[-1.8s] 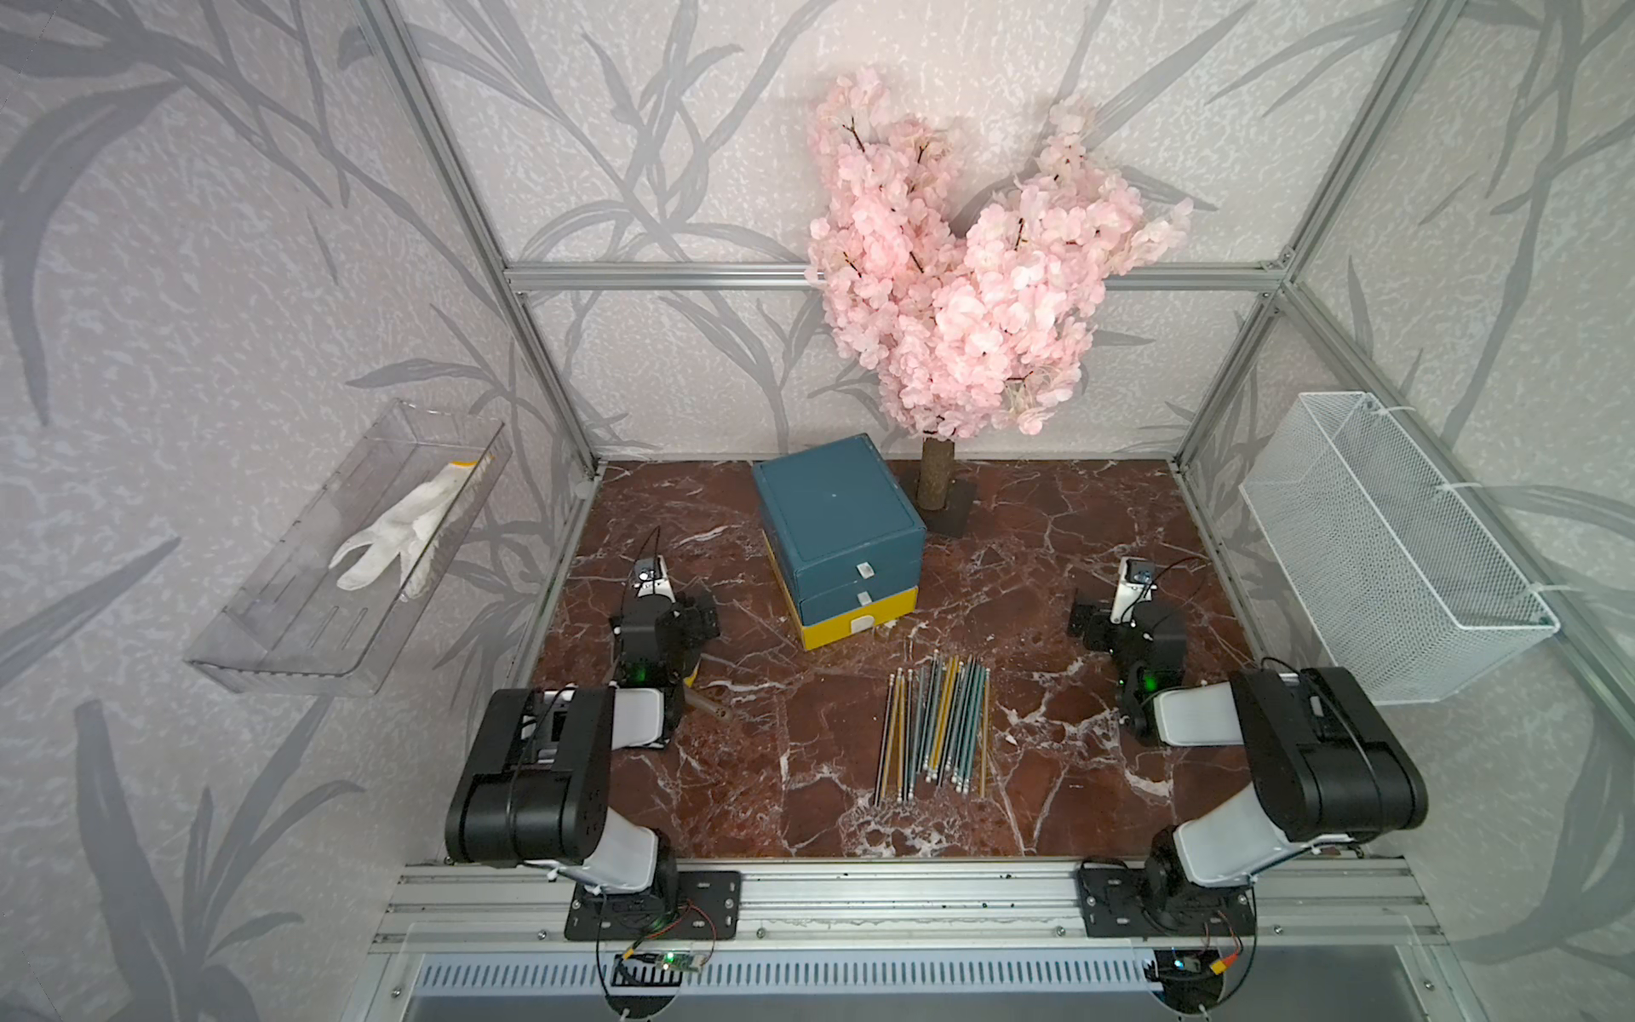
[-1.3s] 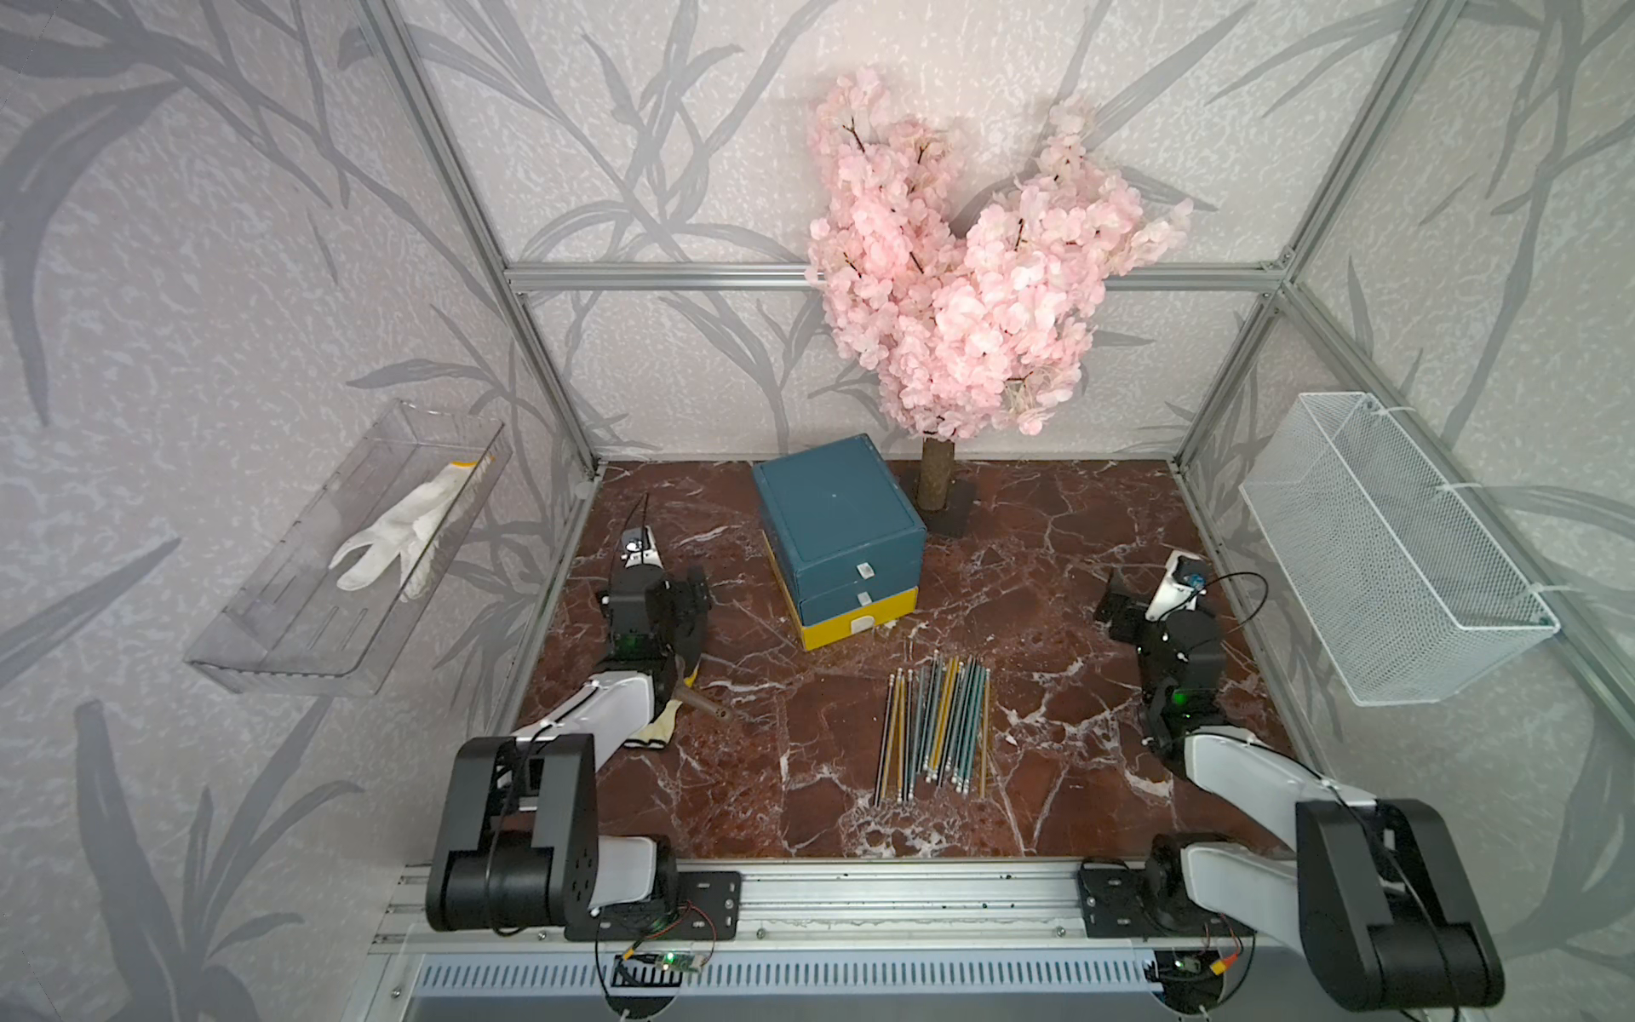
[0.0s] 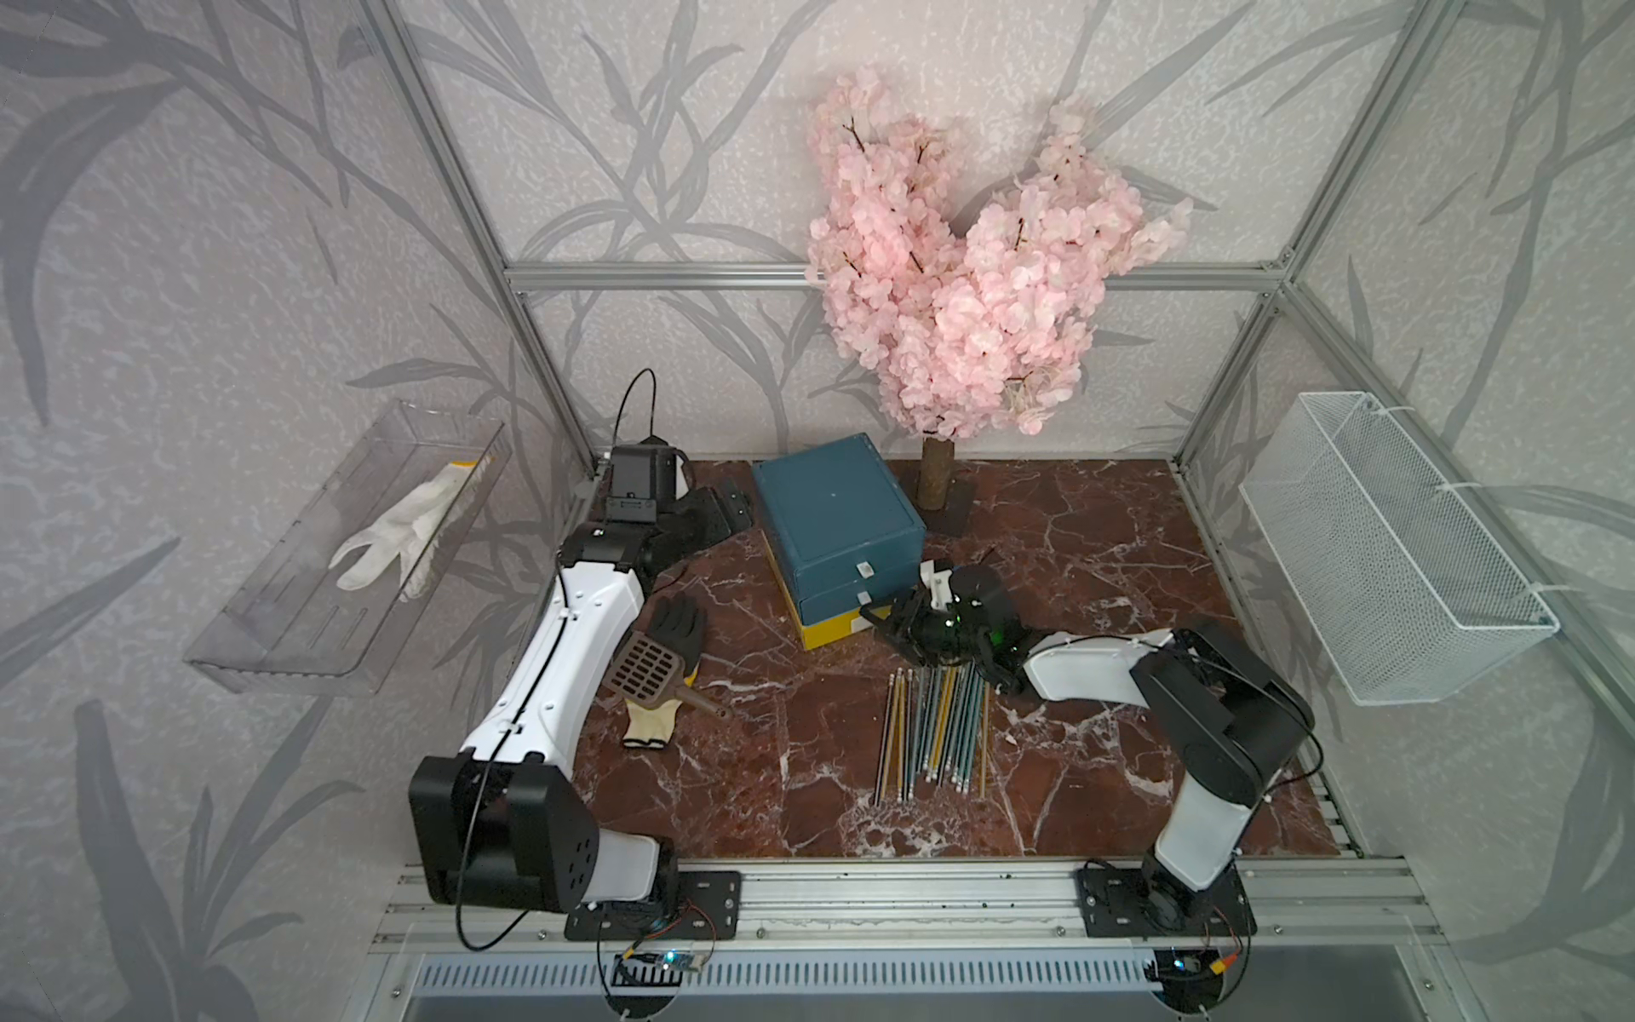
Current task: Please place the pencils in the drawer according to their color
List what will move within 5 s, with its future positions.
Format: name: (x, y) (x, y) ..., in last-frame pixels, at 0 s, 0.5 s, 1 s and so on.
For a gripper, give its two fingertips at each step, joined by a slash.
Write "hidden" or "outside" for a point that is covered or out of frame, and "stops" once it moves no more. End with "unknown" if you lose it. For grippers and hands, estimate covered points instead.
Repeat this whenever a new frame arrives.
robot's left gripper: (692, 530)/(749, 500) (695, 529)/(751, 499) (696, 506)/(752, 475) (710, 512)/(765, 481) (714, 513)/(769, 483) (720, 518)/(774, 488) (721, 517)/(775, 487) (723, 516)/(777, 486) (723, 515)/(777, 485) (712, 539)/(771, 511) (717, 570)/(778, 544)
robot's right gripper: (862, 611)/(877, 631) (850, 567)/(862, 587) (878, 601)/(891, 627) (869, 530)/(873, 553) (864, 533)/(866, 546) (872, 539)/(872, 541) (894, 566)/(895, 567) (910, 587)/(910, 588) (917, 584)/(928, 625) (993, 604)/(1025, 643) (1014, 678)/(1059, 702)

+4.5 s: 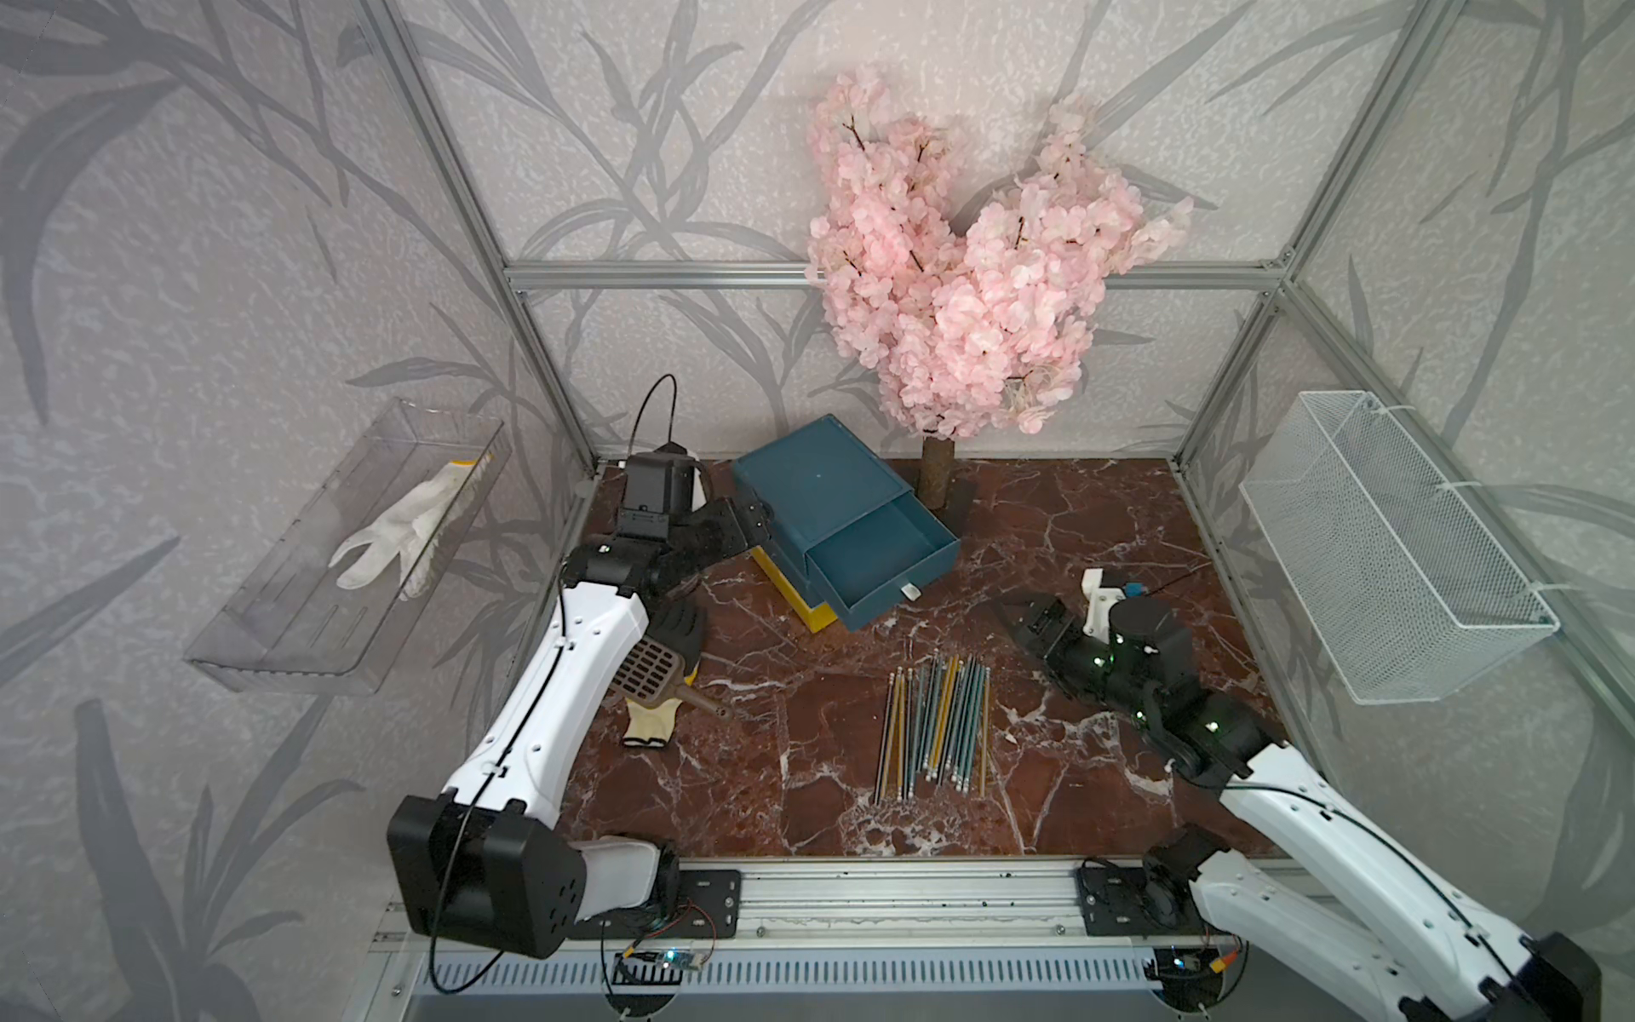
robot's left gripper: (712, 539)/(771, 511) (717, 570)/(778, 544) (723, 578)/(783, 552) (725, 583)/(784, 558) (712, 595)/(771, 565) stops
robot's right gripper: (993, 604)/(1025, 643) (1014, 678)/(1059, 702) (990, 737)/(1030, 742) (966, 724)/(1000, 727) (892, 709)/(921, 709) (906, 719)/(933, 723) (911, 708)/(930, 712) stops

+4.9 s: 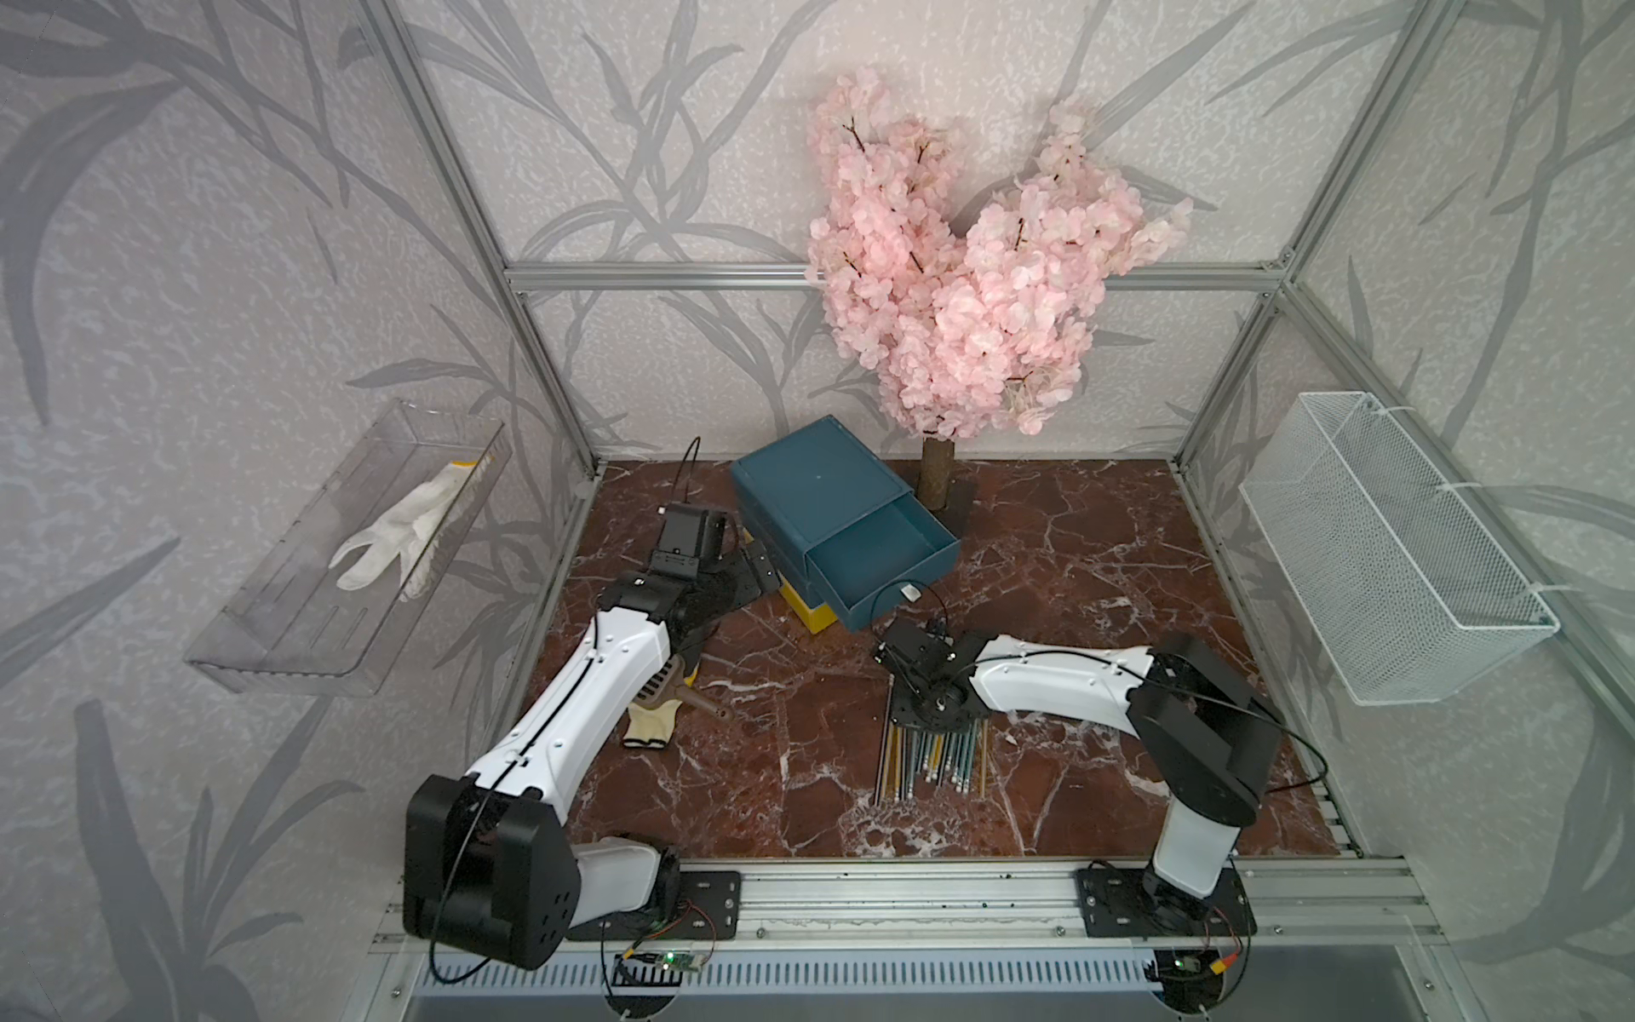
robot's left gripper: (715, 597)/(773, 566) (716, 597)/(774, 566) (718, 597)/(775, 566) (720, 606)/(777, 575) (722, 655)/(781, 625) stops
robot's right gripper: (915, 716)/(920, 717) (916, 719)/(919, 720) (926, 712)/(937, 715) (949, 732)/(976, 740) (944, 748)/(975, 754) (910, 774)/(933, 777) (906, 778)/(925, 781) (909, 783)/(924, 785) (912, 796)/(929, 797) stops

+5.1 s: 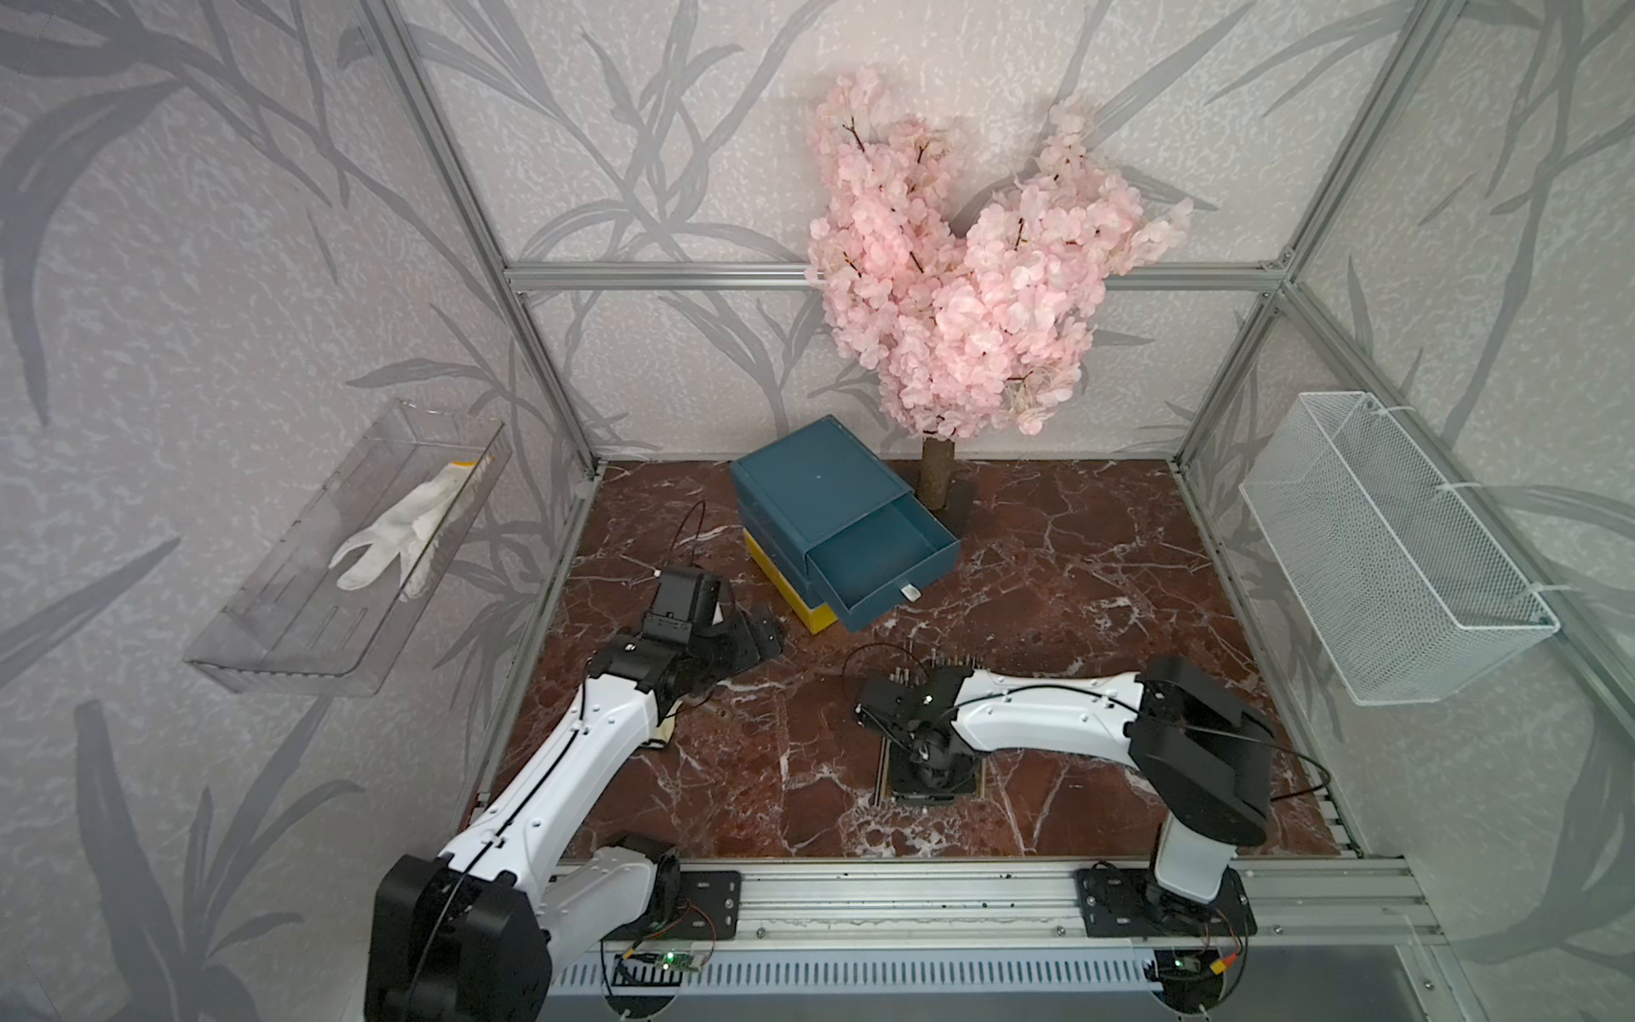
light blue pencil: hidden hidden (932, 715) (981, 683) (949, 590) (911, 554) (891, 542) (886, 534) (881, 537) (912, 557) (922, 557)
robot's left gripper: (727, 661)/(784, 631) (726, 661)/(783, 631) (727, 644)/(784, 613) (729, 591)/(787, 562) (728, 534)/(788, 506) (721, 534)/(781, 506) (724, 535)/(783, 507) (726, 537)/(785, 509) (728, 536)/(786, 508) (732, 552)/(790, 525) (732, 552)/(790, 526)
robot's right gripper: (921, 804)/(926, 804) (919, 801)/(924, 801) (940, 782)/(946, 782) (983, 736)/(988, 738) (938, 649)/(942, 651) (881, 611)/(885, 614) (860, 584)/(863, 587) (855, 580)/(858, 583) (844, 560)/(863, 578) (884, 549)/(909, 567) (959, 522)/(992, 548)

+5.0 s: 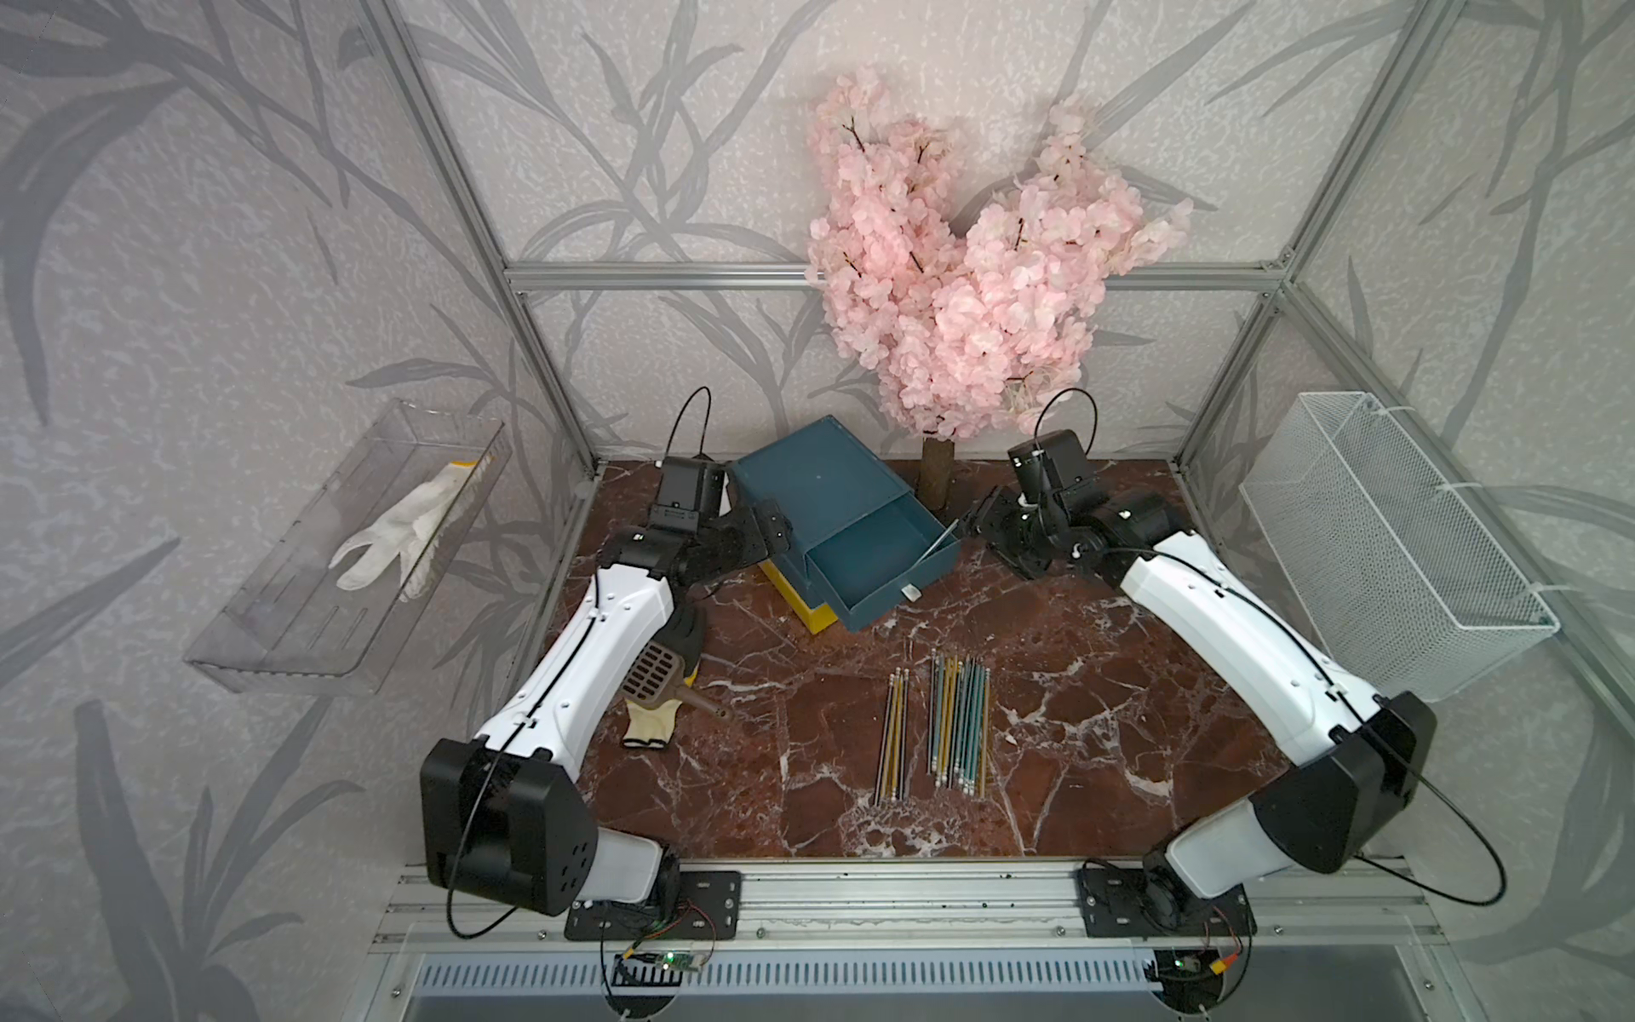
light blue pencil: (922, 557) (913, 555) (899, 552) (880, 554) stops
robot's left gripper: (732, 552)/(790, 526) (729, 551)/(788, 527) (730, 549)/(789, 524) (732, 547)/(790, 522) (733, 545)/(791, 520) (734, 546)/(791, 521) (735, 550)/(790, 521) (734, 558)/(786, 523) (721, 610)/(777, 576) (703, 575)/(765, 547) (705, 550)/(769, 525)
robot's right gripper: (959, 522)/(992, 548) (923, 510)/(956, 533) (908, 491)/(940, 512) (880, 488)/(912, 507) (869, 499)/(902, 515) (868, 535)/(904, 548) (934, 636)/(971, 646) (944, 723)/(977, 726) (921, 718)/(953, 723) (940, 670)/(970, 682) (923, 691)/(951, 701)

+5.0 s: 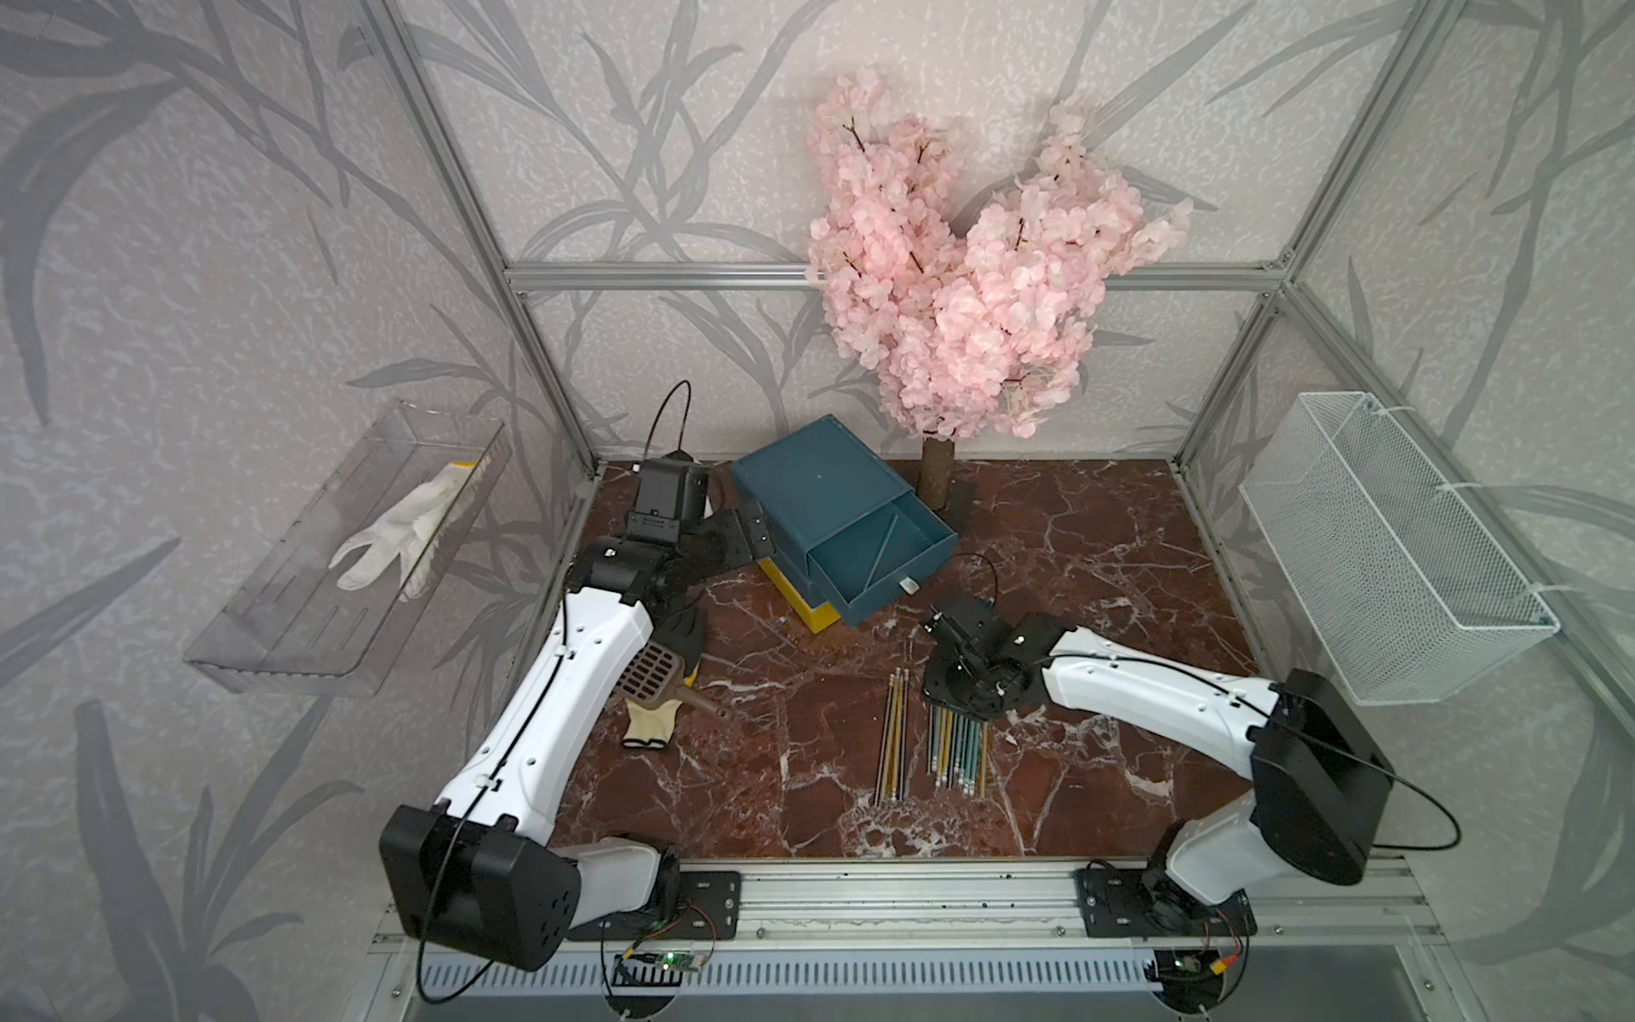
robot's left gripper: (705, 550)/(769, 525) (704, 553)/(769, 529) (706, 553)/(770, 528) (708, 554)/(772, 529) (710, 546)/(774, 522) (739, 539)/(800, 518) stops
robot's right gripper: (923, 691)/(951, 701) (911, 705)/(932, 711) (919, 680)/(937, 686) (920, 665)/(937, 671) (919, 660)/(936, 666) (938, 642)/(955, 650) (943, 659)/(959, 666) (932, 674)/(944, 678) (929, 735)/(942, 738) (927, 738)/(939, 741) (929, 748)/(941, 751)

